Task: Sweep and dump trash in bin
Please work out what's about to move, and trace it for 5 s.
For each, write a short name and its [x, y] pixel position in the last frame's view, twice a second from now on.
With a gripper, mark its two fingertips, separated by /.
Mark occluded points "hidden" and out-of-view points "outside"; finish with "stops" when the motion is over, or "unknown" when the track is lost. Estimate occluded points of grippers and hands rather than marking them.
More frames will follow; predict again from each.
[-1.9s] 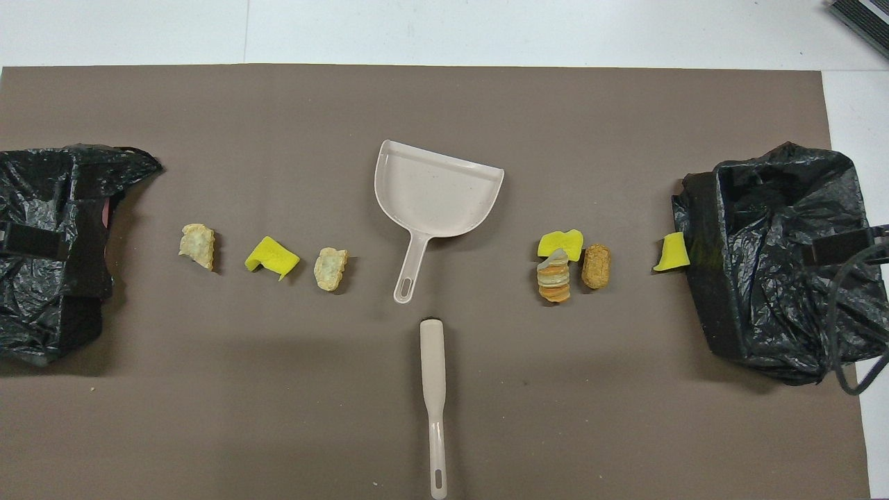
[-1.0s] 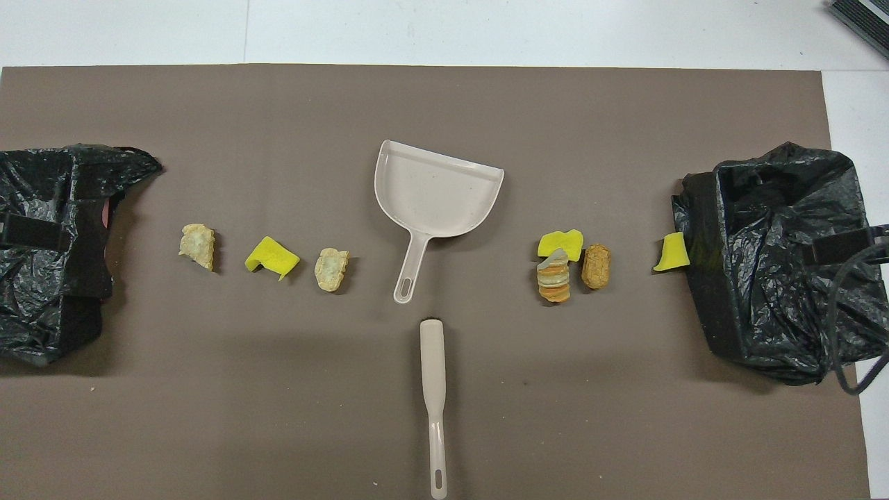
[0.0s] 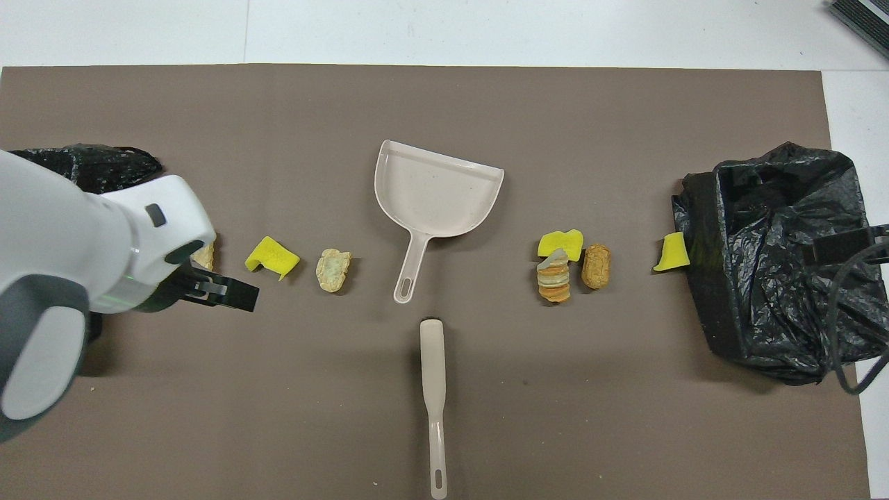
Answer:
beige hand brush: [433, 406] [433, 406] [433, 406] [433, 406] [433, 406] [433, 406] [418, 404] [344, 374] [256, 336] [165, 294] [116, 267]
robot's left gripper: [245, 298]/[178, 284] [341, 364]/[276, 347] [410, 422]/[348, 405] [445, 446]/[389, 430] [467, 446]/[414, 434] [460, 441]/[421, 433] [425, 442]/[410, 440] [361, 413]/[345, 412] [267, 377]/[250, 376] [172, 330]/[154, 328] [103, 303]/[86, 302]
robot's right gripper: outside/[811, 254] outside/[811, 254] [879, 260]/[802, 268] [744, 250]/[674, 252] [598, 234]/[538, 220] [507, 224]/[452, 203] [441, 224]/[391, 206] [443, 256]/[392, 242] [443, 269]/[394, 255] [425, 277]/[405, 273] [449, 277]/[432, 283]

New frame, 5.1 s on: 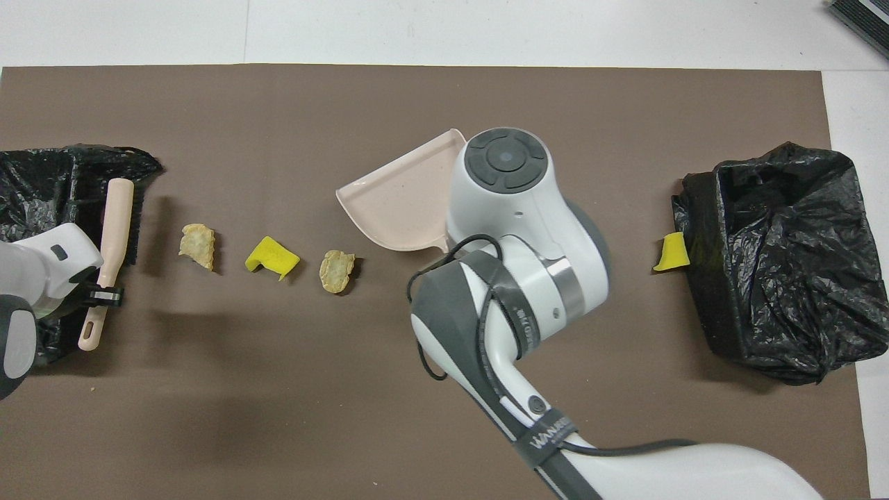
beige dustpan: [415, 201] [447, 255] [420, 291] [415, 297] [415, 297] [415, 297] [415, 296] [414, 295] [448, 266] [580, 218] [742, 215]
beige hand brush: [107, 261] [159, 261] [229, 276] [306, 303] [380, 341] [328, 318] [316, 322] [304, 329] [286, 332] [308, 339] [385, 394]
pale pastry piece: [197, 246] [197, 246] [261, 257] [335, 284] [408, 317] [403, 319] [401, 319] [400, 316] [432, 287] [557, 243] [717, 245]
yellow sponge piece: [272, 257] [272, 257] [297, 254] [352, 254] [419, 267] [420, 268] [420, 267] [421, 264] [462, 236] [598, 187] [756, 188]
striped croissant piece: [336, 271] [336, 271] [336, 271] [362, 282] [430, 306] [433, 307] [433, 307] [433, 304] [469, 278] [597, 237] [753, 238]
robot's left gripper: [110, 297]/[94, 296] [157, 296]/[142, 294] [234, 310]/[219, 308] [304, 336]/[289, 334] [375, 380]/[361, 375] [332, 352]/[317, 350] [324, 356]/[309, 357] [320, 362]/[305, 364] [299, 367]/[282, 369] [321, 370]/[305, 373] [400, 424]/[384, 427]
robot's right gripper: [480, 271]/[463, 281] [533, 277]/[527, 294] [504, 301]/[500, 318] [498, 308]/[494, 325] [498, 308]/[494, 325] [498, 308]/[494, 325] [498, 308]/[494, 325] [498, 307]/[493, 324] [536, 290]/[530, 308] [687, 266]/[677, 285] [855, 270]/[847, 288]

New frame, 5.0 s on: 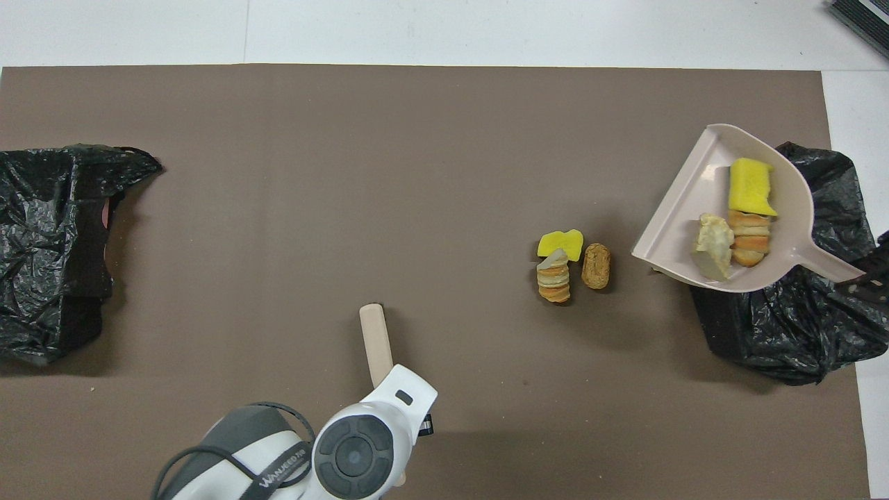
beige dustpan: [738, 214] [828, 239] [866, 262] [862, 279] [854, 285] [856, 290] [871, 302] [873, 300] [818, 282] [763, 263] [708, 244]
beige hand brush: [385, 393] [398, 414] stops
pale pastry piece: [713, 244] [807, 269] [840, 293] [826, 315] [808, 326] [785, 336] [796, 350] stops
yellow sponge piece: [751, 187] [843, 210] [873, 229] [847, 246] [814, 253] [796, 258] [799, 270] [797, 271] stops
striped croissant piece: [749, 237] [843, 260] [878, 277] [862, 288] [825, 297] [799, 302] [805, 315] [806, 312] hidden hidden hidden
robot's left gripper: [398, 423]/[383, 426] [412, 444]/[394, 447] [397, 357]/[345, 370] [322, 276]/[271, 288] [229, 234]/[174, 239] [136, 216]/[75, 218] [96, 226]/[21, 223] [68, 235]/outside stops
robot's right gripper: [851, 269]/[842, 287] outside outside outside outside outside outside outside outside [805, 305]/[789, 323] [805, 305]/[789, 323]

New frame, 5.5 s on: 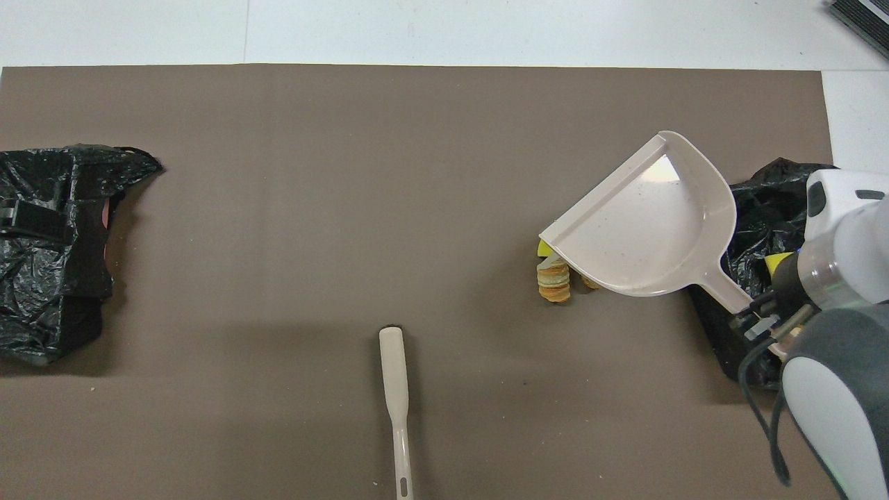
beige dustpan: [654, 226] [653, 214] [652, 202] [620, 178] [593, 162] [463, 177] [395, 177] [382, 183] [378, 190] stops
robot's left gripper: [62, 235]/outside [62, 235]/outside [62, 235]/outside [62, 235]/outside [62, 235]/outside [62, 235]/outside [60, 235]/outside [57, 235]/outside [104, 220]/[25, 214] [244, 185]/[178, 186] [365, 206]/[308, 209]
robot's right gripper: [755, 306]/[737, 321] [751, 302]/[733, 317] [751, 302]/[733, 317] [723, 274]/[703, 286] [653, 245]/[634, 253] [487, 266]/[468, 268] [395, 262]/[377, 262] [394, 260]/[374, 260] [419, 255]/[365, 255] [478, 316]/[414, 325] [451, 429]/[393, 442]

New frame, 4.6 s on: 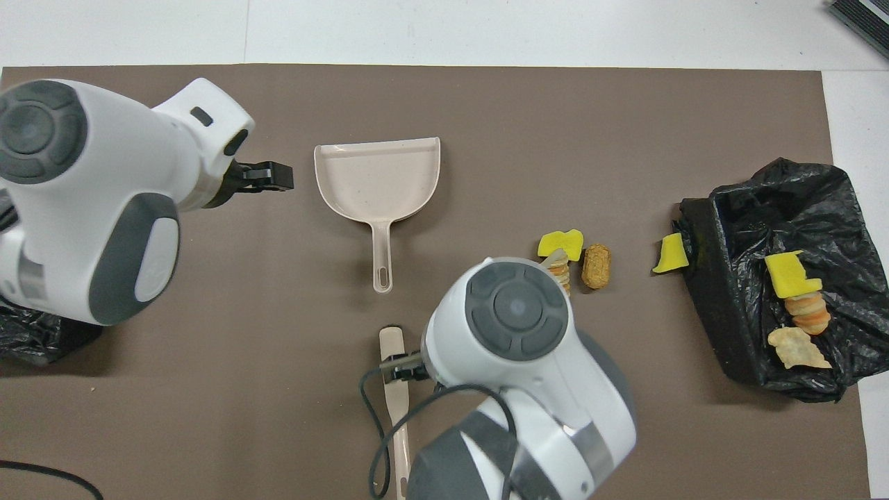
beige dustpan: [378, 190] [378, 190] [378, 190] [380, 186] [366, 175] [359, 194] [374, 242] [398, 275] [420, 293] [425, 303] [426, 303]
beige hand brush: [397, 412] [397, 412] [397, 412] [398, 411] [443, 391] [536, 353] [638, 315] [675, 301] [607, 300] [640, 284] [628, 281]
notched yellow sponge piece: [560, 244] [560, 244] [560, 244] [560, 244] [560, 244] [560, 244] [560, 244] [560, 244] [519, 254] [505, 240] [504, 232]
striped croissant piece: [553, 278] [553, 278] [553, 278] [553, 278] [553, 278] [553, 278] [553, 278] [553, 278] [530, 284] stops
brown bread nugget: [596, 265] [596, 265] [596, 265] [596, 265] [596, 265] [596, 265] [596, 265] [596, 265] [559, 267] stops
yellow-green sponge wedge: [672, 253] [672, 253] [672, 253] [672, 253] [672, 253] [672, 253] [672, 253] [671, 252] [621, 259] [605, 264] [586, 265]
robot's left gripper: [276, 182]/[212, 186] [380, 216]/[325, 218] [408, 252]/[356, 254] [390, 255]/[370, 256] [347, 238]/[330, 232] [281, 245]/[269, 231] [289, 279]/[284, 262] [315, 298]/[311, 280] [340, 314]/[338, 296] [344, 325]/[342, 307] [347, 331]/[343, 313]
robot's right gripper: [472, 352]/[409, 364] [442, 440]/[385, 452] [427, 449]/[381, 458] [410, 450]/[396, 453] [440, 431]/[425, 433] [565, 376]/[548, 377] [695, 332]/[678, 334] [694, 336]/[678, 338] [610, 340]/[595, 343] [684, 313]/[668, 317] [651, 317]/[637, 321]

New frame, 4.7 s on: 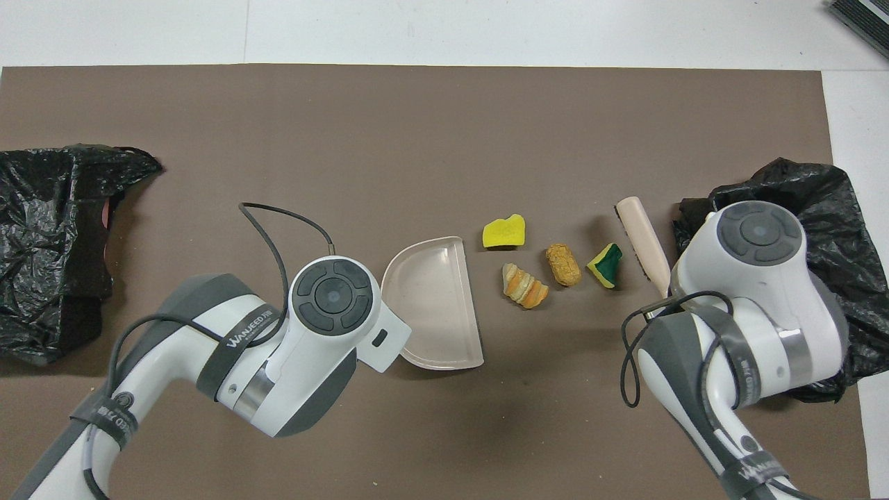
beige dustpan: [425, 306] [426, 302] [426, 300] [426, 296] [417, 292] [389, 283] [352, 263] [342, 250] [361, 250] [366, 276] [385, 296]
beige hand brush: [665, 276] [605, 284] [526, 290] [486, 296] [499, 275] [511, 248] [491, 224] [485, 200] [462, 272] [545, 269] [501, 320]
notched yellow sponge piece: [504, 232] [504, 232] [468, 212] [437, 208] [429, 203] [423, 198] [414, 193] [412, 197] [386, 256] [386, 307] [405, 326]
striped croissant piece: [524, 286] [524, 286] [494, 296] [473, 305] [470, 316] [464, 318] [456, 321] [458, 319] [458, 319] [458, 319] [445, 317]
brown bread nugget: [563, 264] [551, 261] [478, 254] [440, 251] [425, 246] [400, 239] [353, 220] [340, 207] [361, 207] [380, 232] [397, 251]
yellow-green sponge wedge: [604, 265] [575, 265] [500, 268] [457, 279] [441, 277] [414, 269] [368, 248] [355, 238] [345, 271] [347, 291] [367, 311]
robot's left gripper: [345, 325]/[343, 307] [347, 330]/[343, 313] [348, 329]/[344, 312] [352, 325]/[348, 307] [353, 322]/[349, 305] [313, 306]/[310, 289] [268, 292]/[263, 275] [258, 282]/[253, 266] [285, 285]/[279, 268] [283, 289]/[282, 271] [302, 315]/[301, 297]
robot's right gripper: [686, 311]/[671, 317] [625, 315]/[612, 319] [540, 323]/[527, 327] [496, 334]/[482, 336] [518, 323]/[504, 327] [541, 276]/[530, 287] [521, 240]/[511, 251] [512, 214]/[502, 224] [481, 292]/[470, 301] [574, 309]/[558, 314] [548, 389]/[533, 390]

